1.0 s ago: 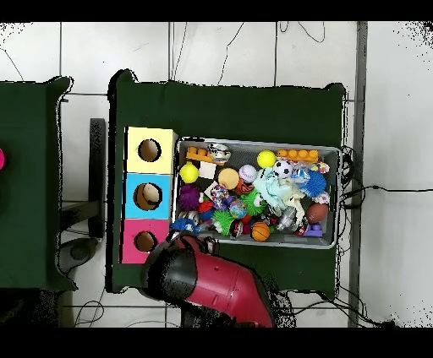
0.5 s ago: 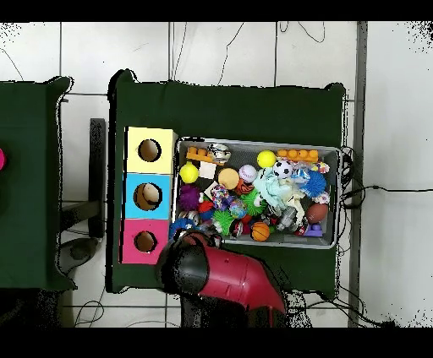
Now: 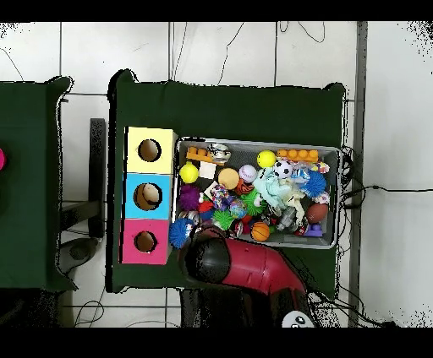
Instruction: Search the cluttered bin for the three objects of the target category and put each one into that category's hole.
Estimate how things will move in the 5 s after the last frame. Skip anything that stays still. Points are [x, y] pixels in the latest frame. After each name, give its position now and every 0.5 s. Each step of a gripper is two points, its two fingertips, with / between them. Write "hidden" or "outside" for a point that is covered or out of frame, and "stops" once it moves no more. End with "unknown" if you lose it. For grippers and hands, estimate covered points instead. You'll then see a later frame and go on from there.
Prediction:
gripper: [216, 230]/[216, 230] [223, 228]/[223, 228] [230, 218]/[230, 218] [236, 208]/[236, 208] [241, 194]/[241, 194] [245, 184]/[245, 184] [247, 175]/[247, 175] [240, 173]/[254, 171] [240, 171]/[254, 169] [236, 179]/[249, 177] [233, 191]/[246, 188]

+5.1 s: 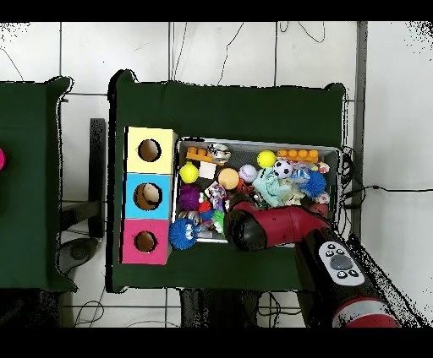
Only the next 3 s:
gripper: [234, 192]/[246, 189] [236, 193]/[248, 189] [244, 194]/[256, 190] [247, 191]/[259, 187] [241, 181]/[253, 178] [235, 177]/[247, 173] [229, 183]/[241, 179]

